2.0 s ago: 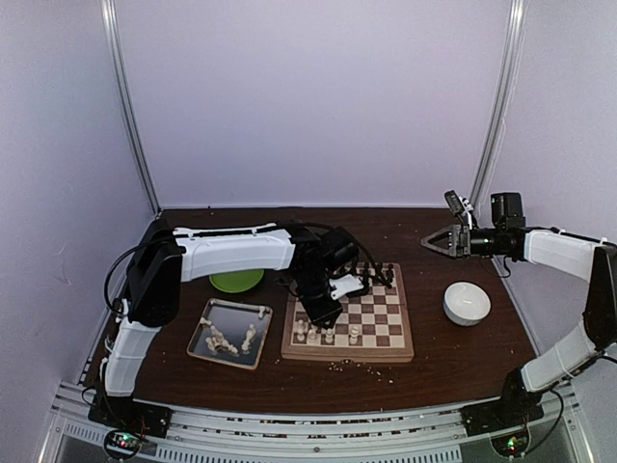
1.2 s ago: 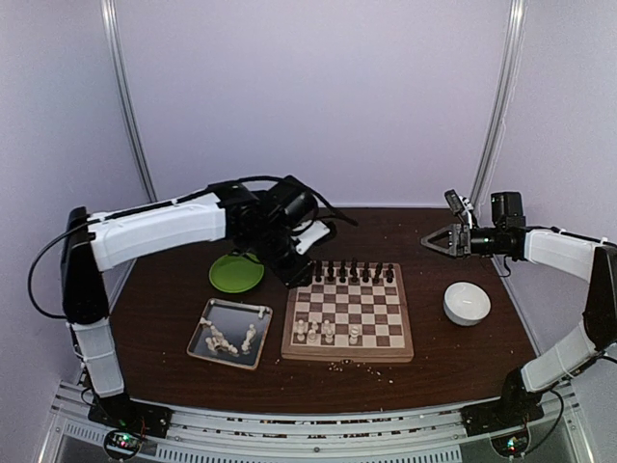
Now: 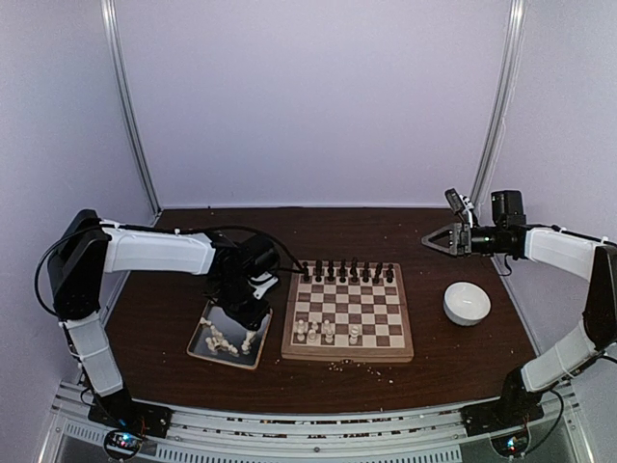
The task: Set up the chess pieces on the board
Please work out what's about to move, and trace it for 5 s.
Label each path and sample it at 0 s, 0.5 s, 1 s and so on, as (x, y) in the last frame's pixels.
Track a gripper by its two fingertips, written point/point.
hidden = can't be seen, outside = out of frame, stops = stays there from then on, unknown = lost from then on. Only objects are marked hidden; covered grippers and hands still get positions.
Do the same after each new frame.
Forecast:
white pawn: (251, 331) (252, 331) (256, 323) (261, 313) (282, 307) (314, 303) (339, 305) (342, 319) (341, 323) stops
white queen: (248, 341) (248, 341) (251, 335) (258, 325) (262, 321) stops
robot's left gripper: (249, 323)/(257, 328) (253, 325)/(256, 327) (258, 315)/(260, 316) (261, 305)/(263, 306) (269, 298)/(271, 299) (312, 277)/(314, 278) (340, 301)/(342, 303) (343, 317)/(344, 319) (343, 320)/(344, 322) stops

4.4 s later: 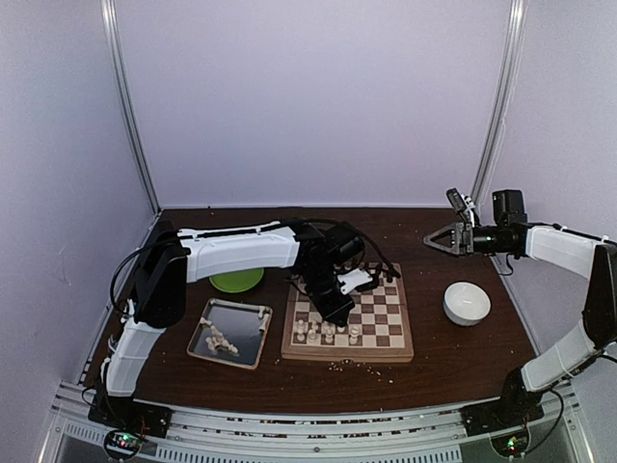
robot's left gripper: (342, 323)/(343, 325) (341, 321)/(344, 325) (338, 310)/(345, 319) (235, 281)/(247, 288) (198, 320)/(210, 325) (206, 336)/(215, 339) (207, 339)/(214, 342) (208, 342)/(212, 343) (228, 343)/(231, 344) (247, 327)/(250, 328) (298, 286)/(301, 288)

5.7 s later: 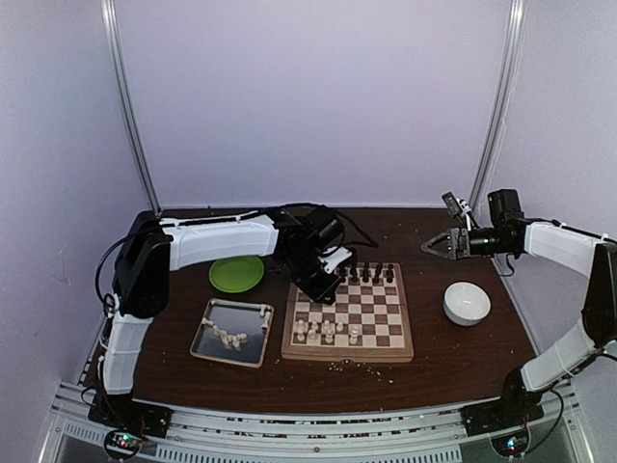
white rook: (331, 303) (335, 309) (336, 308) (336, 308) (336, 308) (336, 308) (337, 307) (351, 302) (375, 298) (397, 318) (395, 332)
robot's left gripper: (328, 300)/(331, 302) (331, 307)/(337, 312) (324, 277)/(333, 286) (220, 217)/(237, 222) (223, 216)/(240, 220) (224, 215)/(240, 220) (224, 216)/(240, 220) (224, 216)/(240, 220) (226, 219)/(242, 223) stops
robot's right gripper: (422, 247)/(425, 248) (422, 247)/(425, 248) (417, 240)/(425, 236) (360, 287)/(365, 270) (347, 309)/(352, 289) (340, 310)/(345, 293) (336, 311)/(339, 301) (338, 307)/(339, 303) (372, 296)/(373, 293) (403, 318)/(404, 314) (395, 331)/(395, 327)

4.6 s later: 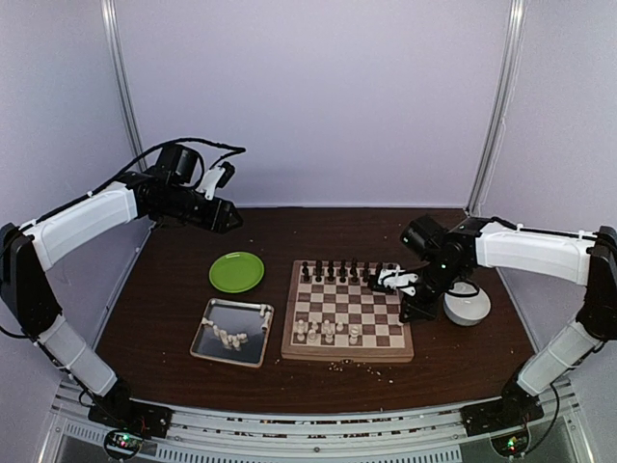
white rook: (400, 321) (394, 334) (396, 338) stops
robot's left gripper: (226, 219)/(242, 223) (224, 221)/(241, 225) (225, 222)/(241, 226) (224, 222)/(240, 226) (205, 253)/(220, 257) (201, 299)/(217, 303) (245, 297)/(260, 304) (255, 311)/(269, 319) (254, 317)/(267, 324) (254, 311)/(263, 316) (254, 321)/(261, 325)
robot's right gripper: (402, 320)/(403, 315) (395, 333)/(395, 329) (396, 339)/(396, 335) (398, 346)/(398, 332) (382, 300)/(384, 287) (381, 299)/(383, 286) (384, 299)/(386, 285) (384, 299)/(386, 285) (384, 301)/(386, 287) (384, 305)/(386, 291) (384, 306)/(386, 293)

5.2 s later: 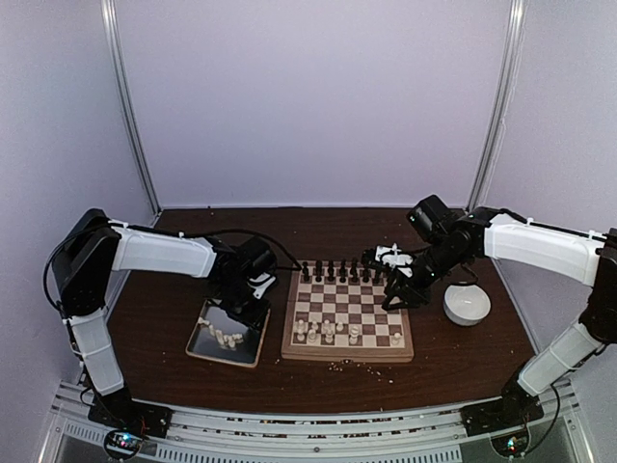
white queen: hidden (262, 318) (265, 310) (300, 282) (326, 270) (328, 275) (330, 277) (337, 297) (341, 318) (340, 331) (341, 333)
robot's left gripper: (252, 323)/(261, 328) (252, 324)/(257, 327) (249, 316)/(254, 318) (299, 285)/(302, 287) (326, 278)/(329, 281) (329, 280)/(332, 283) (325, 279)/(332, 286) (270, 236)/(281, 245) (196, 207)/(209, 210) stops
robot's right gripper: (384, 307)/(386, 294) (384, 309)/(386, 295) (383, 312)/(385, 299) (346, 261)/(349, 251) (333, 271)/(335, 268) (331, 270)/(332, 269) (332, 272)/(333, 271) (350, 275)/(350, 272) (343, 322)/(343, 317) (339, 331)/(339, 326) (340, 337)/(340, 332)

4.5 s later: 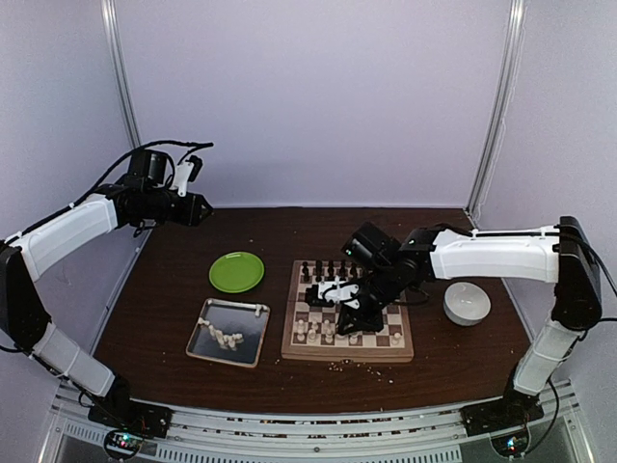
white bishop: (221, 339) (221, 339) (221, 339) (221, 339) (221, 339) (221, 339) (221, 339) (221, 339) (223, 339) (227, 334) (238, 318)
robot's left gripper: (199, 208)/(211, 211) (200, 210)/(213, 212) (202, 210)/(214, 212) (202, 210)/(215, 212) (202, 216)/(214, 219) (226, 285)/(239, 292) (217, 315)/(230, 322) (212, 327)/(224, 334) (215, 332)/(221, 336) (221, 330)/(225, 332) (229, 314)/(233, 316)
robot's right gripper: (339, 332)/(340, 327) (340, 337)/(340, 332) (339, 337)/(339, 332) (339, 339)/(340, 330) (339, 320)/(340, 305) (365, 292)/(369, 277) (366, 295)/(369, 281) stops

